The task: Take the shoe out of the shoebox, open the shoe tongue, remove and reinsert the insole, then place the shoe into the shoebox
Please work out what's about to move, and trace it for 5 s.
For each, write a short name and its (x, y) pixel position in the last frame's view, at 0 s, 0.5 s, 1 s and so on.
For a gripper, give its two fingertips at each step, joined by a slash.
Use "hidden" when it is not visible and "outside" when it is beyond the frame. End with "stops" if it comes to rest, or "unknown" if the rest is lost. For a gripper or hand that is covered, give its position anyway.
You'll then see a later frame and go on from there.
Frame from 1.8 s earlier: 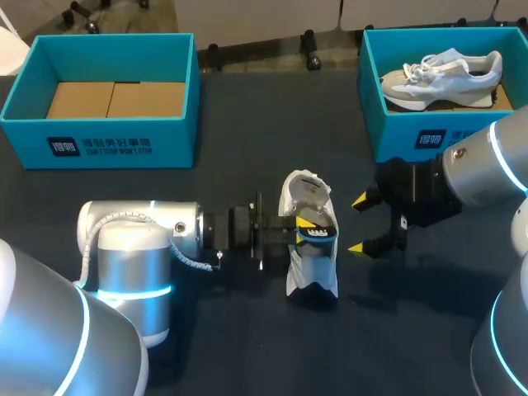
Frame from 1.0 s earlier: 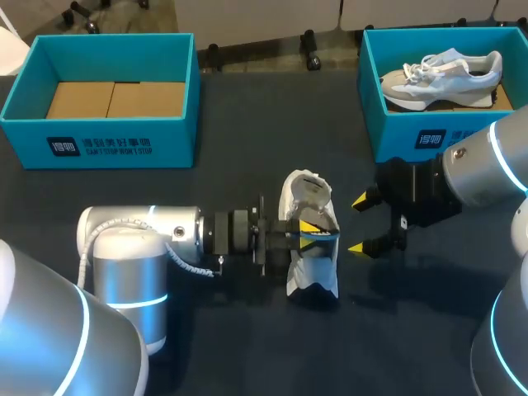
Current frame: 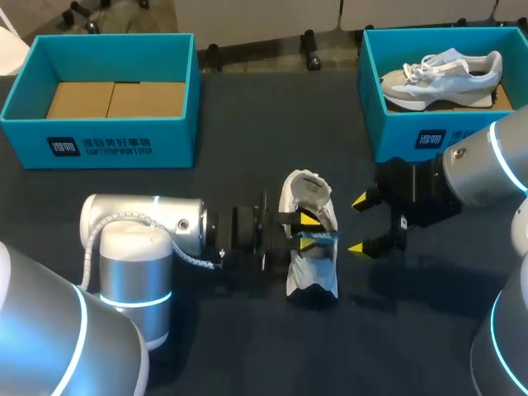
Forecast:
robot's left gripper: (319, 227)/(319, 237) (320, 239)/(320, 242) (319, 242)/(319, 245) (320, 241)/(319, 244) (323, 226)/(321, 247) (322, 233)/(320, 249) (316, 243)/(315, 246) (315, 236)/(314, 239) (317, 231)/(315, 244) (319, 230)/(313, 251) (314, 242)/(314, 245)

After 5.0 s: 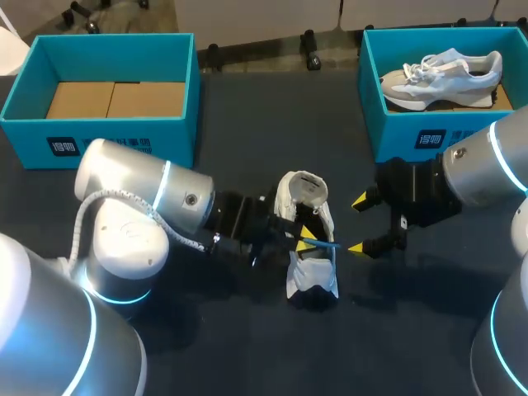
robot's left gripper: (314, 242)/(314, 245) (311, 240)/(310, 242) (319, 232)/(314, 248) (312, 247)/(312, 250) (314, 239)/(312, 246) (318, 245)/(316, 251) (314, 249)/(313, 252) (320, 233)/(314, 255) (318, 251)/(317, 254) (318, 249)/(317, 254) (321, 222)/(308, 261)

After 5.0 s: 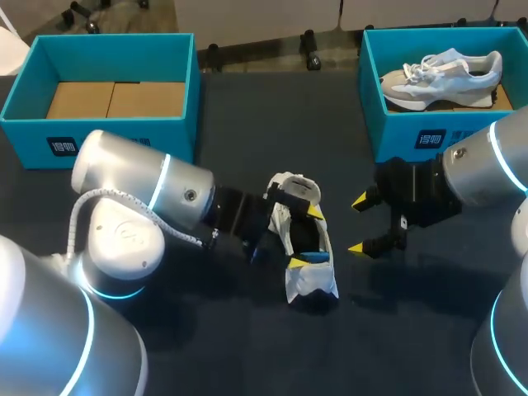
robot's left gripper: (321, 222)/(308, 261) (315, 220)/(303, 251) (301, 230)/(297, 237) (295, 229)/(294, 230) (289, 226)/(288, 226) (283, 209)/(283, 210) (284, 204)/(283, 204) (284, 204)/(283, 205) (284, 204)/(283, 204) (280, 207)/(279, 208) (284, 214)/(283, 214)
robot's right gripper: (353, 251)/(356, 212) (353, 251)/(356, 212) (353, 251)/(356, 212) (353, 251)/(356, 212) (359, 246)/(363, 207) (380, 231)/(386, 195) (408, 214)/(411, 175) (433, 197)/(427, 157) (451, 178)/(440, 140) stops

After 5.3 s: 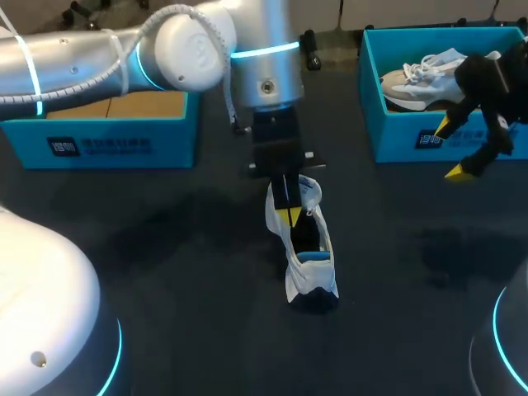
robot's left gripper: (292, 224)/(291, 224) (298, 239)/(297, 239) (307, 243)/(306, 243) (308, 249)/(307, 249) (310, 260)/(309, 260) (315, 255)/(314, 255) (313, 266)/(312, 267) (317, 267)/(316, 267) (313, 272)/(312, 273) (315, 281)/(314, 282) (312, 280)/(312, 280)

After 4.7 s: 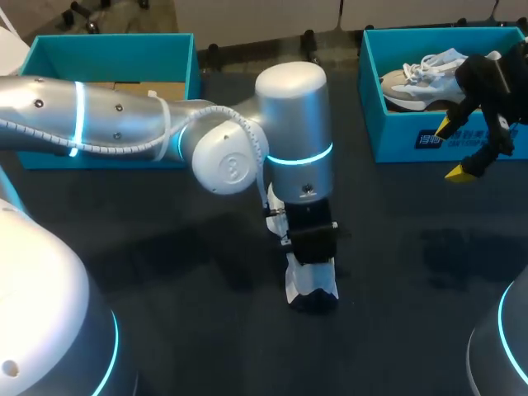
robot's left gripper: (315, 281)/(314, 282) (309, 274)/(308, 274) (303, 262)/(302, 262) (302, 249)/(301, 249) (307, 251)/(306, 251) (305, 261)/(304, 262) (301, 250)/(301, 250) (301, 246)/(300, 246) (304, 239)/(303, 240) (302, 232)/(297, 233) (321, 227)/(283, 232)

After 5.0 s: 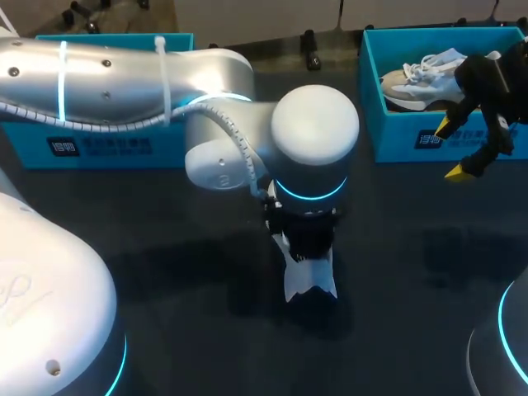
robot's left gripper: (321, 227)/(283, 232) (322, 223)/(278, 229) (319, 212)/(275, 218) (314, 192)/(270, 199) (307, 178)/(272, 182) (307, 186)/(285, 187) (311, 198)/(289, 199) (318, 216)/(295, 216) (318, 222)/(295, 224) (307, 194)/(285, 197) (309, 198)/(291, 200)

